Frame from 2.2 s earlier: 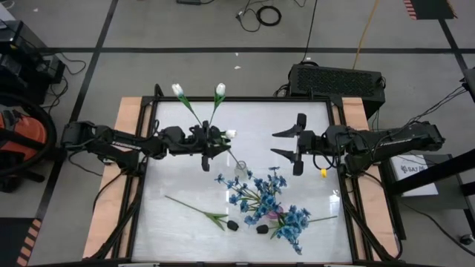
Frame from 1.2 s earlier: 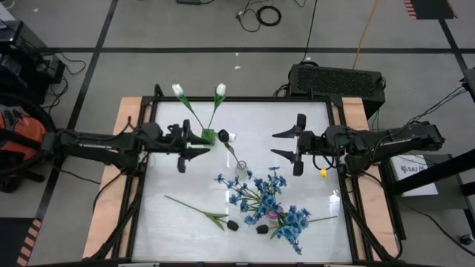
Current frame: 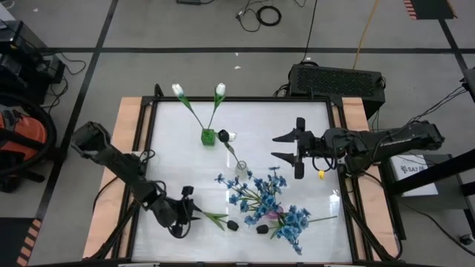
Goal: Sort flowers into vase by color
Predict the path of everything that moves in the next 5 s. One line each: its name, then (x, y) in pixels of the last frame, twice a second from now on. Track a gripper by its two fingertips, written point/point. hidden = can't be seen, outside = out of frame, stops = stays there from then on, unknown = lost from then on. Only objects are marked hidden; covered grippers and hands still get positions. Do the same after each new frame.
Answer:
black tulip: (210, 216) (210, 216) (211, 216) (204, 237) (222, 214) (242, 187) (244, 187) (244, 182) (248, 160) (252, 138) (253, 126)
robot's left gripper: (201, 211)/(200, 218) (202, 208)/(201, 215) (203, 213)/(202, 214) (196, 234)/(196, 234) (217, 194)/(217, 194) (234, 187)/(234, 188) (233, 189)/(233, 190) (233, 189)/(233, 190) (225, 177)/(225, 191) (202, 177)/(205, 192) (202, 176)/(205, 191)
robot's right gripper: (271, 153)/(272, 140) (271, 154)/(272, 141) (271, 154)/(272, 141) (271, 153)/(272, 140) (268, 169)/(265, 155) (239, 191)/(235, 175) (232, 195)/(229, 183) (231, 192)/(230, 190) (233, 190)/(233, 189) (252, 142)/(252, 141) (249, 132)/(249, 131)

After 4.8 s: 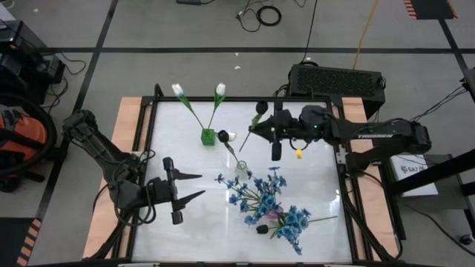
black tulip: (254, 125) (250, 128) (247, 132) (251, 134) (258, 137) (254, 146) stops
robot's left gripper: (202, 176)/(205, 191) (202, 176)/(205, 191) (203, 177)/(205, 191) (203, 177)/(205, 192) (203, 177)/(205, 192) (203, 177)/(205, 192) (203, 178)/(206, 192) (206, 184)/(208, 198) (210, 187)/(212, 201) (213, 181)/(215, 195) (213, 179)/(216, 193)
robot's right gripper: (249, 130)/(249, 129) (249, 135)/(249, 134) (244, 140)/(244, 139) (243, 143)/(244, 138) (266, 137)/(266, 126) (280, 148)/(280, 136) (309, 154)/(309, 144) (315, 179)/(316, 168) (315, 218)/(312, 206) (310, 227)/(308, 219) (307, 227)/(306, 220)

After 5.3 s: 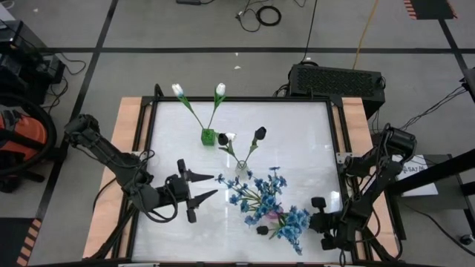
black tulip: (289, 228) hidden hidden (230, 220) (214, 209) (202, 197) (200, 186) (198, 173) (207, 162) (216, 155) (223, 154)
robot's left gripper: (214, 177)/(218, 190) (215, 177)/(218, 190) (214, 188)/(215, 203) (217, 190)/(217, 207) (226, 185)/(225, 202) (226, 188)/(227, 198) (227, 191)/(227, 192) (224, 179)/(224, 180) (232, 156)/(232, 156) (235, 156)/(235, 157) (238, 156)/(239, 157)
robot's right gripper: (307, 226)/(307, 226) (306, 250)/(306, 250) outside (277, 224)/(277, 224) (241, 193)/(241, 193) (228, 187)/(228, 187) (230, 184)/(230, 184) (261, 171)/(262, 159) (282, 162)/(284, 151) stops

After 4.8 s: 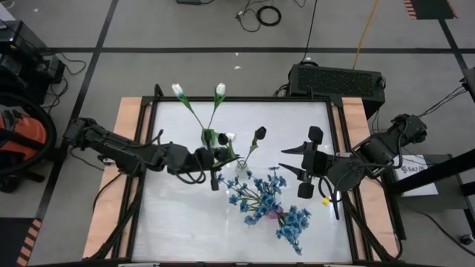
black tulip: (221, 155) (225, 152) (226, 153) (227, 153) (232, 156) stops
robot's left gripper: (239, 157)/(239, 157) (240, 152)/(240, 153) (241, 155)/(241, 156) (241, 155)/(241, 156) (241, 153)/(242, 159) (239, 150)/(240, 158) (234, 143)/(237, 161) (219, 137)/(223, 158) (200, 169)/(199, 182) (203, 186)/(202, 189) (199, 186)/(199, 189)
robot's right gripper: (280, 163)/(282, 152) (280, 163)/(282, 152) (280, 163)/(282, 152) (280, 163)/(282, 152) (280, 163)/(282, 152) (280, 163)/(282, 152) (280, 163)/(282, 152) (280, 163)/(282, 152) (290, 175)/(290, 169) (298, 182)/(297, 182) (297, 192)/(297, 192)

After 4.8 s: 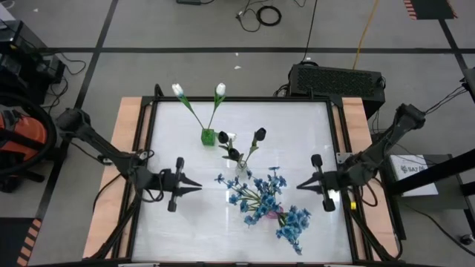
robot's left gripper: (202, 187)/(201, 190) (196, 180)/(195, 182) (200, 166)/(199, 168) (198, 161)/(198, 164) (191, 161)/(191, 163) (188, 162)/(188, 164) (186, 161)/(186, 164) (186, 162)/(186, 164) stops
robot's right gripper: (297, 187)/(297, 187) (299, 195)/(299, 195) (295, 183)/(295, 183) (294, 174)/(294, 174) (300, 168)/(300, 168) (303, 162)/(303, 162) (299, 159)/(299, 159) stops

